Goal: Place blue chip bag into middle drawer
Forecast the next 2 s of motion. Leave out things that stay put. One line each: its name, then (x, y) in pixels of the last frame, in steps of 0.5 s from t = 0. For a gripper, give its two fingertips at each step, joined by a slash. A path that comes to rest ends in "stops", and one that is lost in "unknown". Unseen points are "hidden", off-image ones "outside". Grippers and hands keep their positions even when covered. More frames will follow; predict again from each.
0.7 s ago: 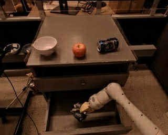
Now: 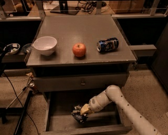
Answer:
blue chip bag: (80, 114) (80, 115) (81, 117) (81, 117) (82, 118)
robot gripper: (81, 114)/(83, 116) (82, 115)/(83, 117) (82, 116)/(84, 118) (81, 116)/(86, 118) (76, 114)/(90, 119)

